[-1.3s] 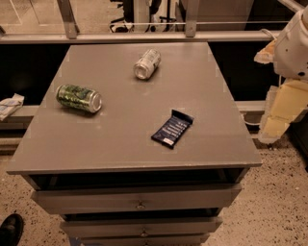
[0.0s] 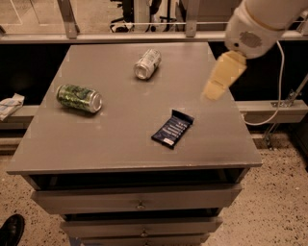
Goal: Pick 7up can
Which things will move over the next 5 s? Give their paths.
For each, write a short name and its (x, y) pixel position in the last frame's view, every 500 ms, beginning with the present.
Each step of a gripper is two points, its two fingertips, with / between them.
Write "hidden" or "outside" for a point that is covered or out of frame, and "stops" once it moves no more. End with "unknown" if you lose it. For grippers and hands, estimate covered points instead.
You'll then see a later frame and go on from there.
silver 7up can: (147, 64) (147, 64) (147, 64) (147, 64) (147, 64) (147, 64) (147, 64) (147, 64) (147, 64) (150, 62) (152, 57)
robot gripper: (205, 102)/(230, 54) (180, 81)/(207, 42) (176, 80)/(204, 42) (156, 68)/(187, 39) (137, 61)/(178, 40) (118, 57)/(171, 43) (108, 59)/(163, 49) (115, 64)/(167, 55) (122, 70)/(172, 61) (129, 69)/(168, 61) (139, 63)/(163, 56)

